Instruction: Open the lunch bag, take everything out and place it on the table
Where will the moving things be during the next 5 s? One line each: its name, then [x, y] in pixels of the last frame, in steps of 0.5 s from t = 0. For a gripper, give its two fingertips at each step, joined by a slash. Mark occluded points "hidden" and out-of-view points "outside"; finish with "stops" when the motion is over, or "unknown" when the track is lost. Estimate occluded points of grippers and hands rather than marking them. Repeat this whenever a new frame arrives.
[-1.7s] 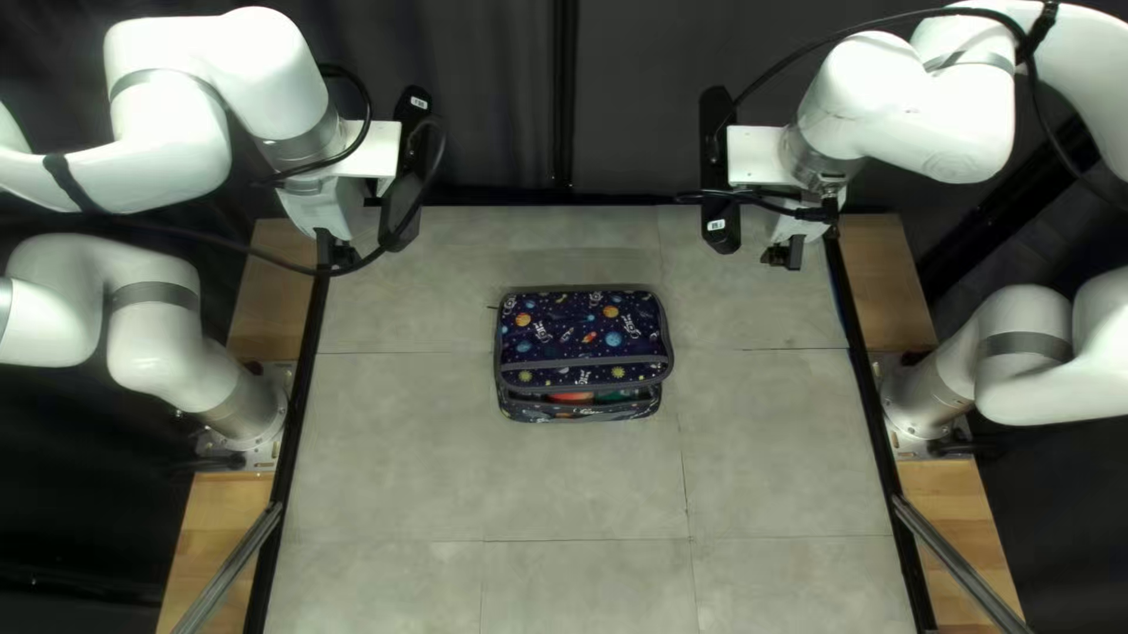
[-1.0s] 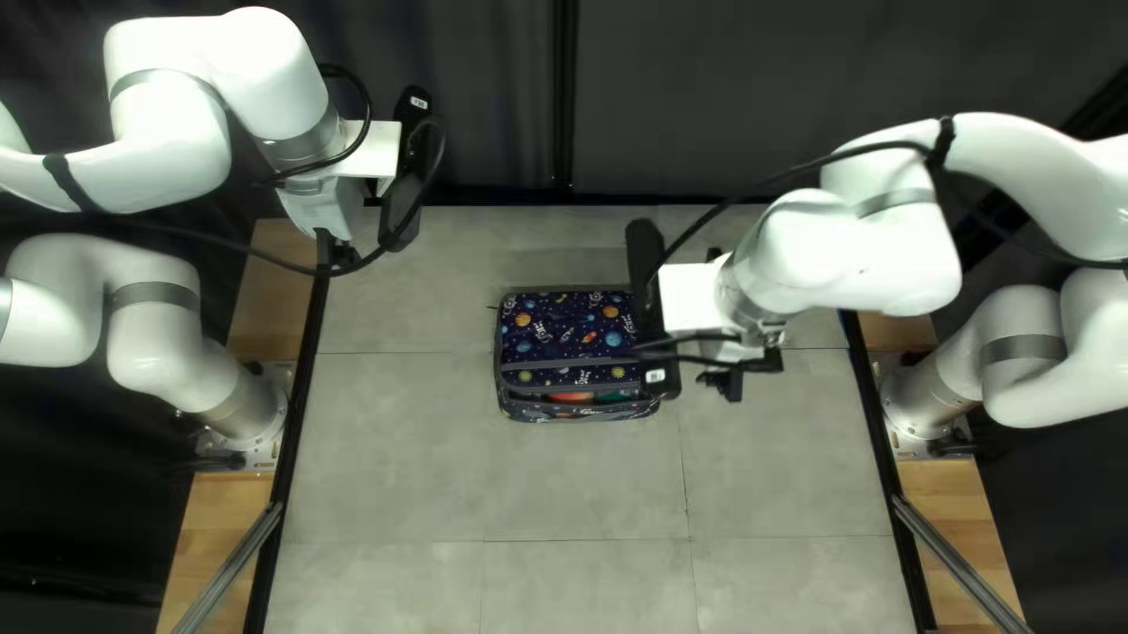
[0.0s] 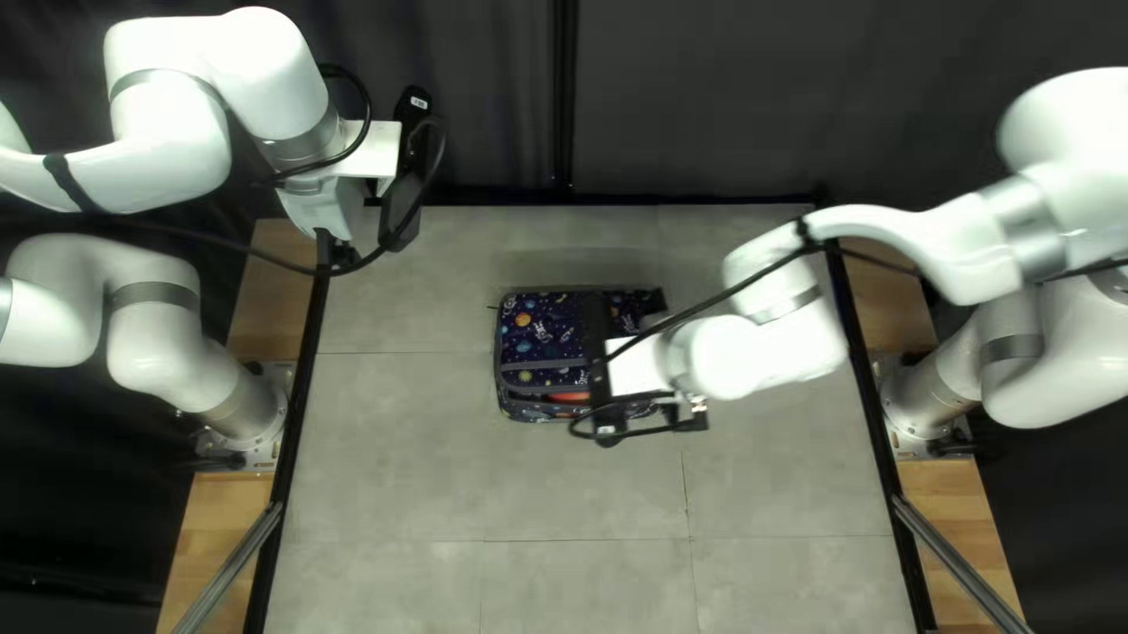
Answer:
space-patterned lunch bag: [582, 354] [582, 354] [582, 354] [582, 354] [582, 354] [583, 354] [583, 355] [582, 359] [582, 350] [584, 337] [585, 328]
right gripper: [670, 407]/[663, 347] [643, 398]/[638, 348] [630, 392]/[627, 352] [624, 383]/[624, 362] [624, 371]/[624, 359] [626, 358]/[626, 348] [627, 347]/[627, 338] [626, 331]/[626, 322] [628, 302]/[628, 293] [631, 296]/[631, 274] [635, 313]/[634, 266]

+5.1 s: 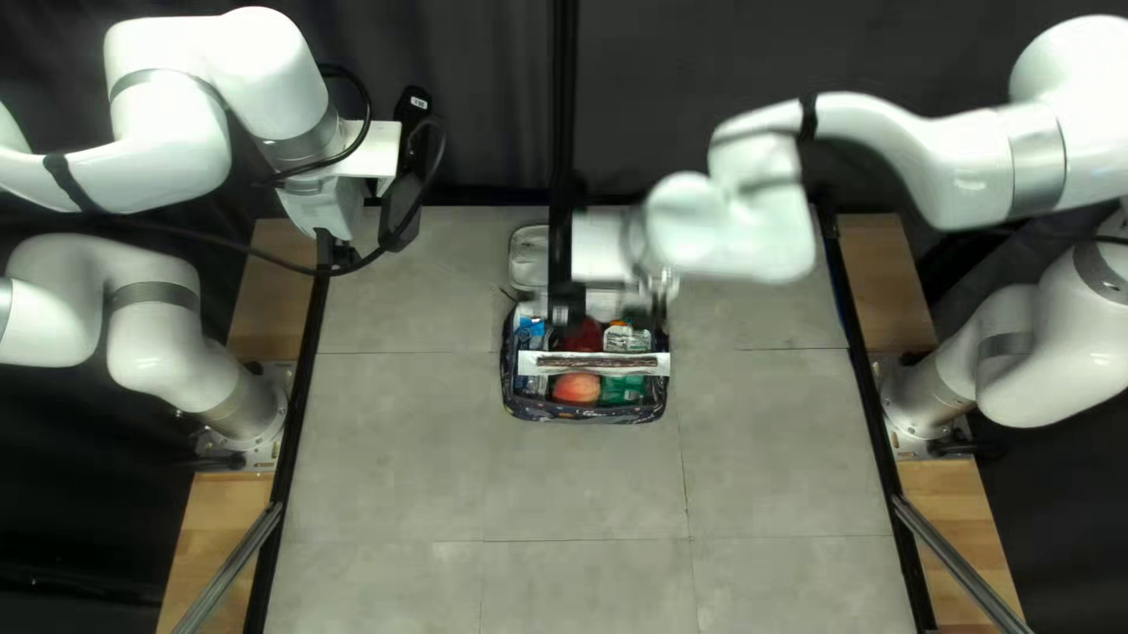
space-patterned lunch bag: [585, 326] [585, 326] [585, 326] [585, 326] [585, 326] [585, 326] [585, 326] [587, 350] [592, 392] [599, 431] [601, 437]
wrapped meat stick: [592, 363] [592, 363] [592, 363] [592, 363] [592, 363] [592, 363] [592, 363] [597, 390] [606, 436] [612, 479] [613, 489]
squeeze pouch with orange cap: [628, 347] [628, 347] [628, 347] [628, 347] [628, 347] [628, 347] [628, 347] [632, 373] [639, 417] [647, 459] [649, 467]
peach: [576, 387] [576, 387] hidden [576, 387] [576, 387] [576, 387] [576, 387] [581, 418] [589, 469] [598, 515] [598, 520]
dark red apple: [583, 340] [583, 340] [583, 340] [583, 340] [583, 340] [583, 340] [583, 340] [587, 367] [593, 413] [599, 456] [599, 461]
blue and silver snack packet: [532, 358] [532, 358] [532, 358] [532, 358] [532, 358] [532, 358] [532, 358] [535, 386] [540, 434] [545, 477] [546, 482]
green snack packet: [626, 363] [626, 363] [626, 363] [626, 363] [626, 363] [626, 363] [626, 363] [632, 388] [641, 431] [649, 477] [650, 484]
right gripper: [636, 317]/[634, 264] [635, 402]/[632, 346] [621, 433]/[618, 377] [612, 432]/[609, 383] [614, 428]/[610, 392] [616, 421]/[614, 403] [617, 417]/[615, 409] [623, 447]/[621, 438] [633, 498]/[631, 489] [643, 546]/[641, 534] [653, 540]/[645, 512]

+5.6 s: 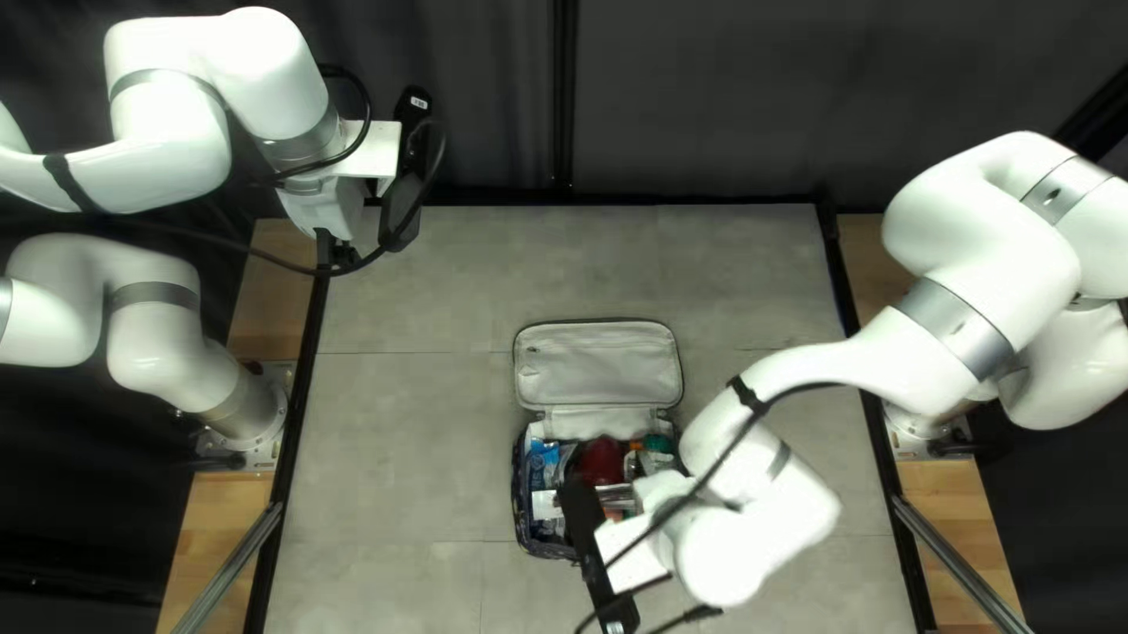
wrapped meat stick: [615, 500] [614, 499] [613, 496] [612, 485] [610, 421] [585, 285] [583, 274] [578, 249] [573, 226] [578, 233] [582, 240]
right gripper: [665, 532]/[650, 484] [653, 515]/[645, 485] [647, 497]/[643, 483] [654, 477]/[650, 466] [652, 419]/[649, 409] [625, 288]/[624, 278] [620, 278]/[618, 268] [610, 255]/[609, 245] [601, 235]/[601, 224] [604, 248]/[604, 226] [608, 260]/[606, 228]

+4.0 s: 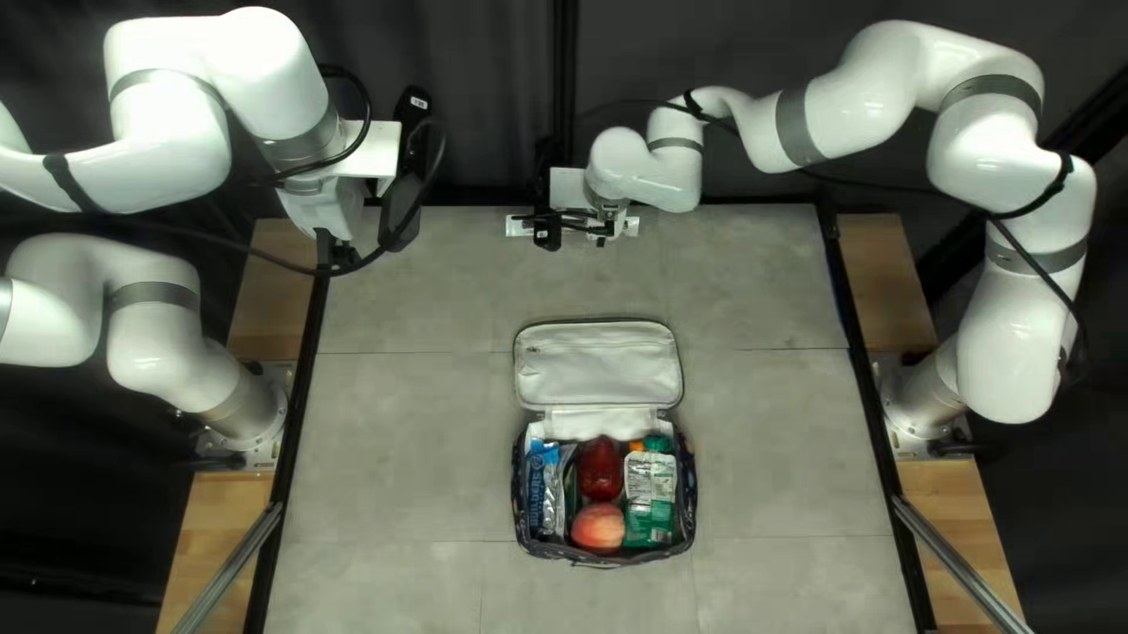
wrapped meat stick: [573, 225] [577, 232] [582, 239] stops
right gripper: [601, 234]/[601, 224] [604, 247]/[604, 226] [607, 259]/[606, 227] [617, 281]/[615, 236] [669, 327]/[664, 275] stops

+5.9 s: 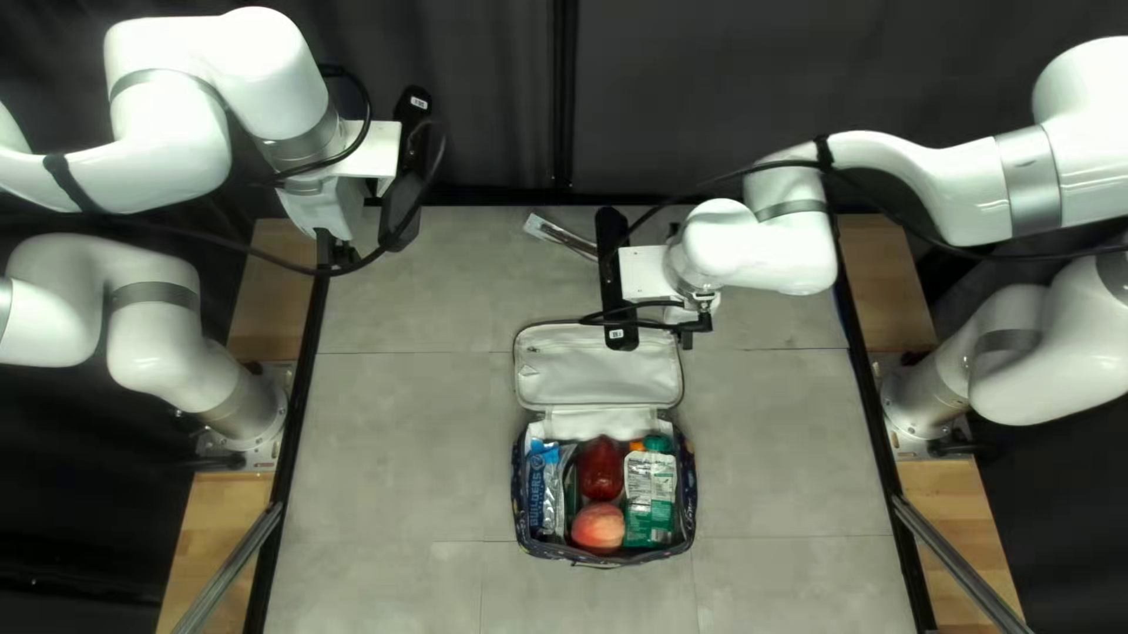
right gripper: [675, 331]/[670, 278] [669, 410]/[664, 355] [658, 453]/[652, 402] [657, 460]/[652, 416] [659, 469]/[653, 429] [659, 474]/[654, 437] [658, 475]/[653, 445] [654, 469]/[651, 455] [658, 467]/[654, 444] [657, 473]/[650, 439] [652, 480]/[641, 443]

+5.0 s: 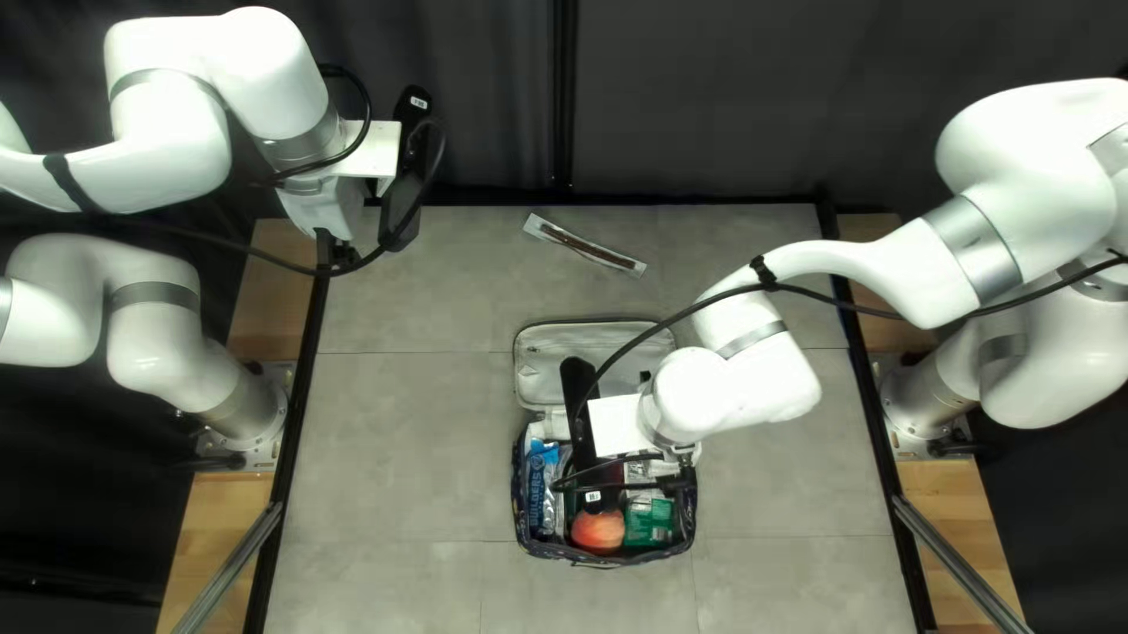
right gripper: [652, 481]/[641, 442] [650, 475]/[642, 449] [651, 471]/[645, 451] [652, 466]/[649, 452] [655, 466]/[652, 446] [661, 470]/[653, 432] [648, 473]/[633, 437] [645, 470]/[628, 437] [644, 464]/[632, 442] stops

